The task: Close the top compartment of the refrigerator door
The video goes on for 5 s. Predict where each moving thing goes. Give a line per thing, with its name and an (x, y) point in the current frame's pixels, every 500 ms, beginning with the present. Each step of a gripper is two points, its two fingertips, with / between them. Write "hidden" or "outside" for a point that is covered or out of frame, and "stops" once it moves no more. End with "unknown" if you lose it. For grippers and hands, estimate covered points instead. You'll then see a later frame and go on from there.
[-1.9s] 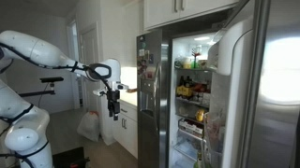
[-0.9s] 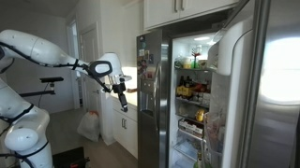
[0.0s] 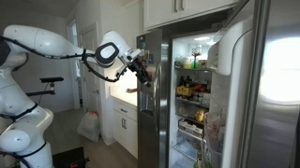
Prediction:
gripper: (150, 86)/(151, 81) (163, 77)/(163, 71) (175, 66)/(174, 62) (188, 51)/(185, 49) (198, 36)/(193, 35) (206, 33)/(200, 32) (214, 34)/(207, 33) (219, 33)/(212, 32) (216, 32)/(208, 30) (215, 30)/(208, 28) (218, 20)/(213, 21)

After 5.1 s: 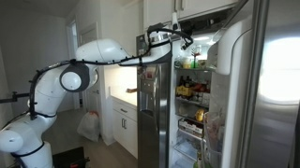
clear plastic compartment lid: (219, 36) (219, 36) (219, 36) (219, 36) (217, 38) (216, 43) (217, 48) (219, 51) (217, 53) stops
stainless steel refrigerator door: (244, 89) (244, 89) (244, 89) (244, 89) (244, 89) (245, 89) (249, 89) (251, 89) (250, 89) stops
gripper: (219, 20)/(214, 22) (222, 28)/(219, 30) (223, 30)/(222, 30) (219, 35)/(219, 35) (216, 39)/(216, 39) (213, 42)/(213, 43) (211, 52)/(211, 52) (211, 59)/(211, 59) (203, 66)/(202, 66) (185, 66)/(184, 66) (165, 67)/(164, 67)

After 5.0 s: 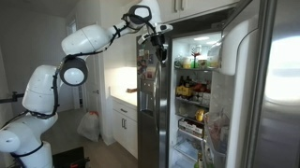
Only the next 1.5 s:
gripper: (165, 67)/(164, 67) (156, 67)/(152, 67) (153, 66)/(147, 65) (153, 67)/(148, 66)

